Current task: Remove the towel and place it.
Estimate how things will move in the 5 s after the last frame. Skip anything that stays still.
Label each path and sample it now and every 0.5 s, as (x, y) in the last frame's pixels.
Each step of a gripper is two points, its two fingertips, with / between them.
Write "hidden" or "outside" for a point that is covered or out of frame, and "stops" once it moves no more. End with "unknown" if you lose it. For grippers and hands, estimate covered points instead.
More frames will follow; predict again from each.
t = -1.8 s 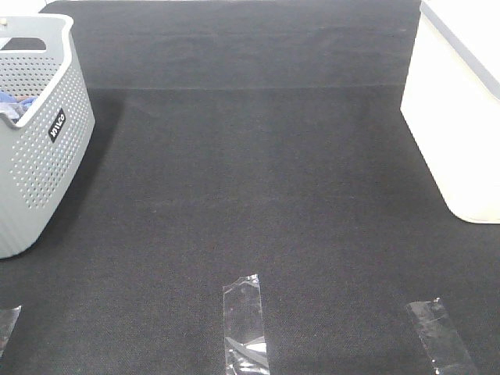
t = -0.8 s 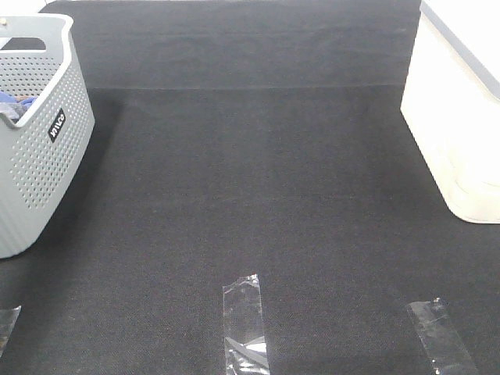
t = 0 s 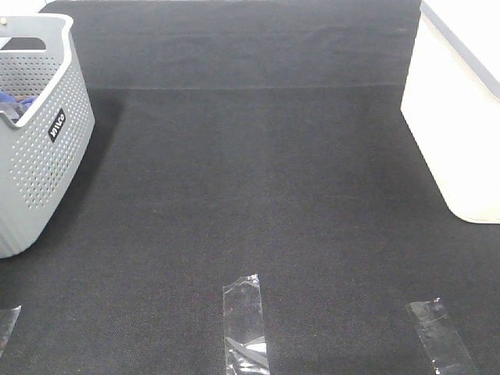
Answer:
grey towel: (9, 111) (9, 111) (9, 111) (9, 111) (9, 94) (12, 62) (59, 45) (147, 54) (172, 69) (181, 80) (180, 77)
right gripper: outside outside outside outside outside outside outside outside (393, 155)/(444, 117) (320, 144)/(356, 113) (296, 153)/(321, 126)

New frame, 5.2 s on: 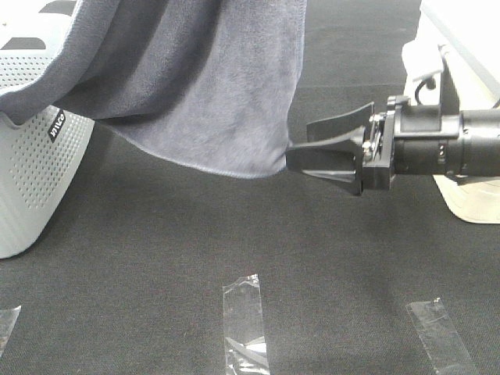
grey towel: (180, 77) (178, 79) (181, 81) (180, 95) (178, 108) (165, 81) (248, 53) (277, 49) (261, 66) (283, 101) (293, 155)
left gripper: outside outside outside outside outside outside outside outside outside (127, 73)/(134, 73) (137, 184)/(147, 184)
right gripper: (286, 157)/(307, 131) (252, 174)/(283, 140) (255, 159)/(260, 155) (296, 143)/(298, 137) (337, 127)/(336, 119) outside outside outside outside (414, 61)/(420, 63) (466, 148)/(473, 150)

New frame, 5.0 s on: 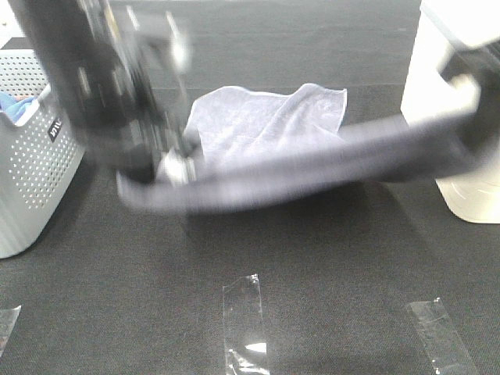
grey towel: (293, 155) (281, 243) (280, 267) (279, 272) stops
left gripper: (137, 184)/(147, 184) (126, 334)/(137, 334) outside outside outside outside outside outside outside (129, 135)/(177, 143) (129, 135)/(177, 143)
right gripper: (466, 148)/(473, 150) outside outside outside outside outside (448, 248)/(497, 256) (405, 196)/(447, 201) (361, 144)/(397, 146) (320, 98)/(350, 97) (320, 132)/(346, 127)

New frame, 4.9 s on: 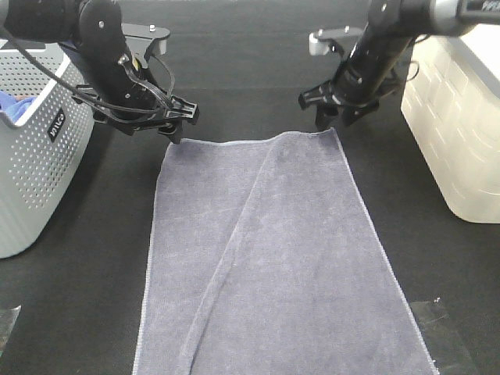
grey towel: (277, 273) (277, 273) (277, 273) (280, 268) (284, 261) (284, 261) (284, 261) (284, 259) (276, 247) (271, 236) (271, 242)
left gripper: (129, 135)/(177, 143) (129, 135)/(177, 143) (130, 136)/(177, 144) (134, 135)/(181, 141) (148, 133)/(190, 137) (167, 146)/(194, 148) (185, 158)/(196, 160) (186, 152)/(191, 153) (175, 103)/(180, 103) (169, 80)/(173, 79) (175, 89)/(179, 87)
right gripper: (320, 130)/(347, 125) (318, 149)/(344, 143) (327, 148)/(332, 146) (340, 139)/(345, 137) (358, 123)/(362, 122) (358, 123)/(362, 121) (358, 122)/(362, 120) (358, 122)/(362, 120) (350, 94)/(355, 93) (337, 65)/(342, 65) (332, 77)/(337, 77)

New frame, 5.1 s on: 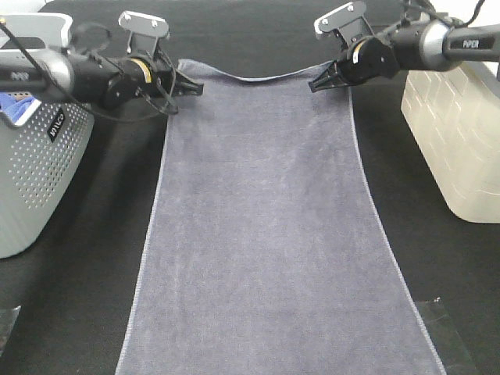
grey towel: (271, 245) (271, 255) stops
left gripper: (178, 94)/(182, 92) (179, 116)/(184, 113) (173, 112)/(190, 92) (163, 66)/(183, 45) (156, 18)/(167, 17) outside outside outside outside outside outside
right gripper: (332, 85)/(337, 85) (331, 104)/(336, 105) (322, 80)/(332, 98) (330, 45)/(339, 69) (346, 22)/(388, 21) (368, 15)/(420, 14) outside outside outside outside outside

